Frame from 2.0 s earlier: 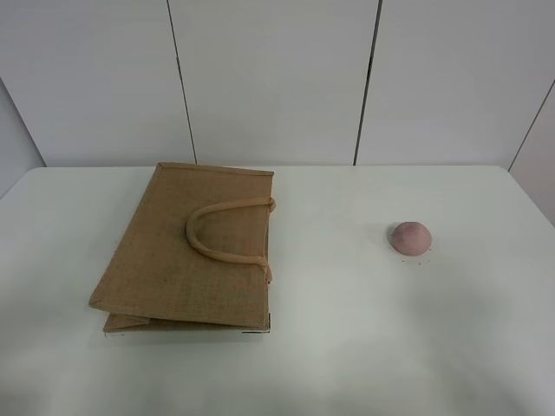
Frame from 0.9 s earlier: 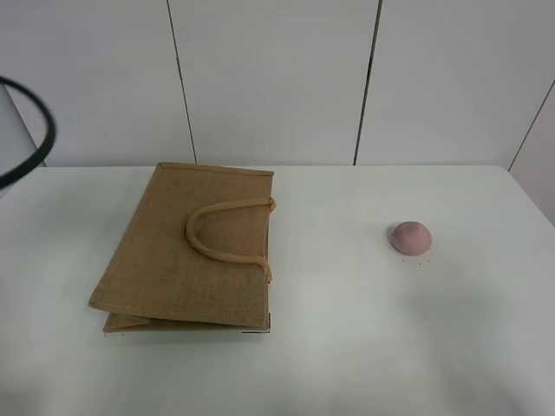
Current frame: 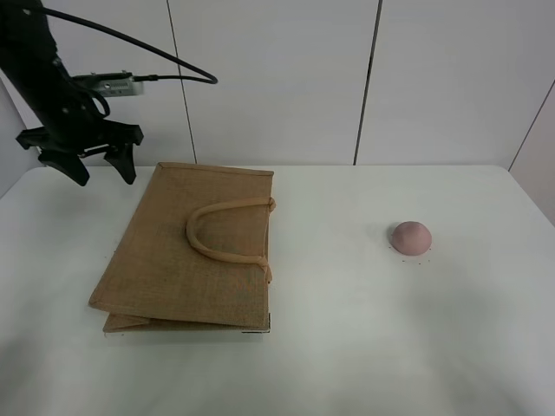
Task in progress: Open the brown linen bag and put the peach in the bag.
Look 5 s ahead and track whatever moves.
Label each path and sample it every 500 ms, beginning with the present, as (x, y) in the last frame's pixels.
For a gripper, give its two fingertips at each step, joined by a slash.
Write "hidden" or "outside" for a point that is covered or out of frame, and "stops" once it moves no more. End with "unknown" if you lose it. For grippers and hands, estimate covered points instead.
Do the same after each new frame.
brown linen bag: (193, 249) (193, 249) (193, 249) (193, 249) (193, 250) (193, 252) (193, 251) (194, 246) (196, 229) (202, 221) (204, 222)
left gripper: (83, 185)/(131, 183) (166, 209)/(210, 213) (168, 216)/(210, 219) (170, 223)/(210, 225) (175, 232)/(208, 233) (182, 241)/(206, 242) (185, 235)/(195, 236) (177, 138)/(188, 140) (159, 77)/(170, 78) (153, 58)/(165, 60) (156, 58)/(168, 60)

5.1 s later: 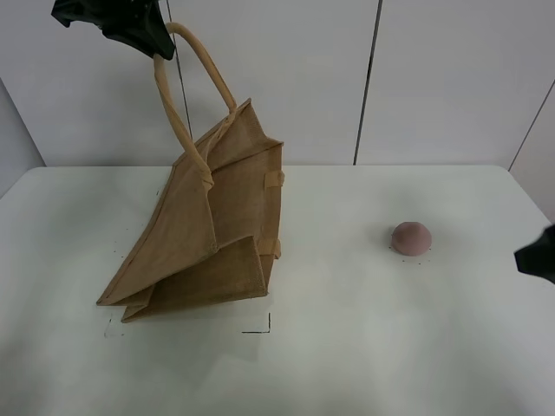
pink peach: (411, 238) (411, 238) (411, 238) (411, 238) (409, 235) (366, 223) (304, 208) (242, 193) hidden hidden hidden
right gripper: (518, 269)/(553, 269) (434, 209)/(492, 203) (415, 225)/(469, 220) (395, 240)/(445, 236) (398, 239)/(419, 237) (361, 227)/(368, 226) (298, 216)/(305, 215) (235, 205)/(242, 203) (222, 210)/(230, 207) (217, 216)/(224, 213) (231, 218)/(247, 210)

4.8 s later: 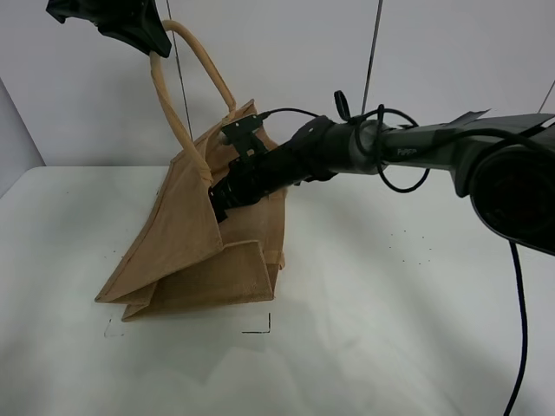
brown linen bag: (207, 224) (207, 224) (207, 224) (207, 224) (207, 224) (207, 224) (208, 225) (210, 228) (212, 239) (211, 243) (211, 244)
left gripper: (154, 55)/(166, 57) (154, 55)/(166, 57) (154, 55)/(166, 57) (154, 55)/(166, 57) (154, 55)/(166, 57) (154, 55)/(166, 57) (154, 62)/(166, 64) (156, 78)/(168, 79) (168, 148)/(183, 149) (187, 205)/(215, 203) (158, 180)/(194, 183)
right gripper: (213, 221)/(220, 218) (270, 211)/(304, 193) (344, 195)/(392, 182) (412, 188)/(464, 184) (427, 189)/(482, 186) (481, 257)/(522, 255) (524, 309)/(553, 307) outside outside outside outside

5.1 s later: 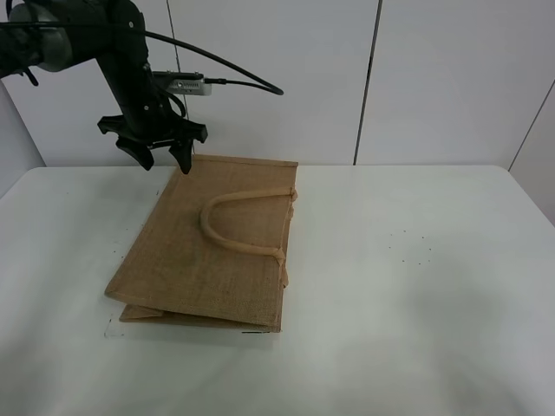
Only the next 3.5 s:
left gripper: (148, 170)/(186, 173) (89, 166)/(129, 165) (41, 175)/(82, 174) (0, 205)/(36, 205) outside outside outside outside

